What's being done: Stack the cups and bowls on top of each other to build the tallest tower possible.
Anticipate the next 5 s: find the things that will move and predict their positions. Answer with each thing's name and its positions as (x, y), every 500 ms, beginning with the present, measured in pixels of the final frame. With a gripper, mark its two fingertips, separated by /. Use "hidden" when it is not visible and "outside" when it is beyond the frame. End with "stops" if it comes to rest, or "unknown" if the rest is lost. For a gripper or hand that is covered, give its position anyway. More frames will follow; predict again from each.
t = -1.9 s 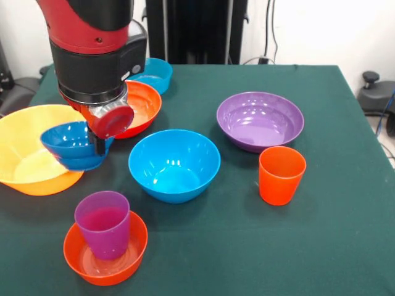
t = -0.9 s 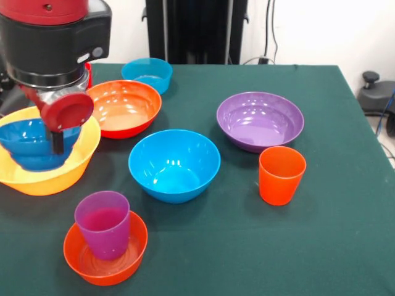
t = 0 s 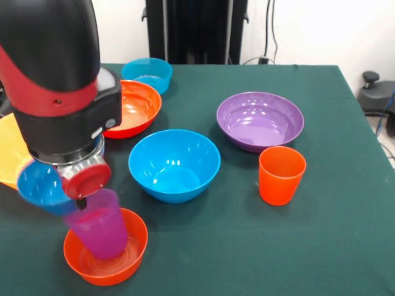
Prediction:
small blue bowl: (52, 187) (64, 203) (69, 202) (69, 200) (61, 202) (61, 204) (65, 214) (77, 226) (100, 234) (114, 241) (116, 248)
purple cup: (98, 224) (106, 242) (107, 244) (107, 244) (106, 245) (107, 247) (115, 255) (128, 263) (145, 265) (152, 268) (154, 271)
small orange bowl: (106, 247) (107, 249) (107, 250) (107, 250) (107, 250) (107, 252) (113, 260) (125, 267) (141, 271) (148, 273) (149, 274)
gripper: (77, 203)/(77, 203) (83, 217)/(83, 217) (89, 215)/(89, 215) (90, 212)/(90, 212) (82, 213)/(82, 213) (81, 216)/(81, 216) (89, 224)/(89, 224) (99, 235)/(99, 235) (123, 245)/(123, 245) (137, 252)/(137, 252) (140, 256)/(140, 256)

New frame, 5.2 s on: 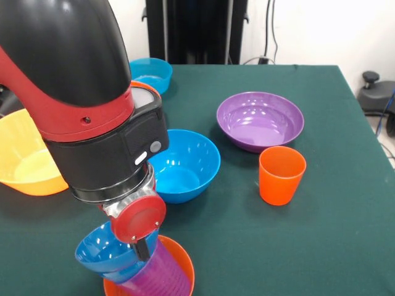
small blue bowl: (116, 251) (123, 254) (136, 255) (146, 241) (151, 230) (156, 232) (143, 245) (128, 262) (133, 271) (155, 283) (189, 291)
purple cup: (154, 272) (159, 274) (167, 276) (172, 271) (171, 264) (175, 268) (171, 275) (169, 285) (177, 290) (193, 294) hidden
small orange bowl: (149, 274) (153, 277) (159, 279) (165, 280) (166, 279) (169, 279) (166, 281) (162, 284) (167, 286) (184, 295) hidden
gripper: (140, 257)/(140, 257) (142, 259)/(142, 259) (156, 260)/(156, 260) (170, 254)/(170, 254) (175, 243)/(175, 243) (181, 249)/(181, 249) (172, 259)/(172, 259) (156, 276)/(156, 276) (158, 285)/(158, 285) (184, 293)/(184, 293) outside

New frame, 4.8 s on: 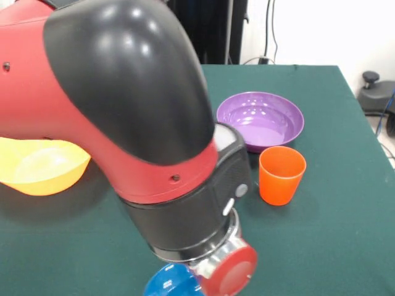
small blue bowl: (183, 290) (203, 292) (217, 294) (220, 291) (224, 288) (228, 277) (226, 260) (222, 232) (221, 207) (219, 181) (228, 158)
gripper: outside outside outside outside outside (270, 294)/(270, 294) (267, 278)/(267, 278) (260, 240)/(260, 240) (256, 215)/(256, 215) (247, 189)/(247, 189) (254, 167)/(254, 167)

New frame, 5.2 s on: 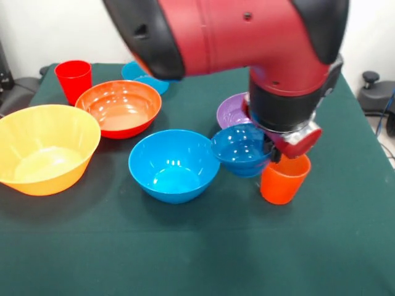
small blue bowl: (241, 150) (259, 141) (245, 139) (224, 136) (216, 132) (221, 139) (229, 153) (241, 166) (255, 173) (264, 170) (271, 165)
orange cup: (285, 175) (294, 174) (286, 174) (281, 173) stops
gripper: (273, 160)/(273, 160) (290, 153)/(290, 153) (275, 152)/(275, 152) (246, 152)/(246, 152) (238, 148)/(238, 148) (244, 152)/(244, 152) (252, 170)/(252, 170) (267, 186)/(267, 186) (285, 190)/(285, 190) (290, 188)/(290, 188) (300, 182)/(300, 182)

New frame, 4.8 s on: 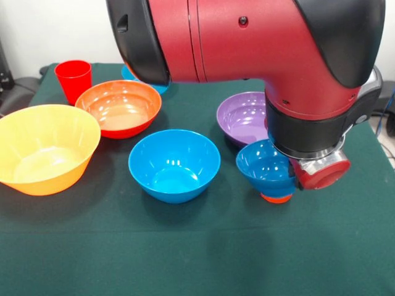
small blue bowl: (268, 168) (273, 163) (279, 155) (272, 147) (267, 139) (276, 141) (281, 145) (283, 147) (283, 146) (285, 148) (286, 150)
gripper: (295, 186)/(295, 186) (302, 180)/(302, 180) (308, 174)/(308, 174) (298, 167)/(298, 167) (288, 159)/(288, 159) (302, 161)/(302, 161) (308, 164)/(308, 164) (297, 170)/(292, 162) (289, 172)/(278, 150) (294, 167)/(282, 145) (294, 183)/(281, 161)

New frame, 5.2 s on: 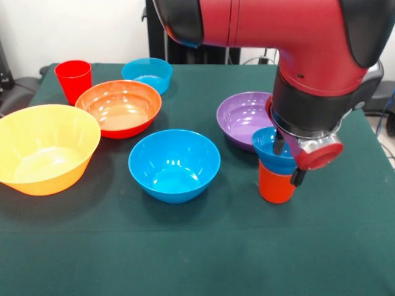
gripper: (291, 183)/(278, 160) (265, 152)/(254, 130) (169, 152)/(166, 133) (102, 164)/(104, 146) (100, 165)/(101, 148) (110, 167)/(109, 150) (119, 167)/(117, 151) (145, 184)/(140, 166) (126, 190)/(123, 173) (111, 189)/(110, 171) (113, 193)/(111, 174)

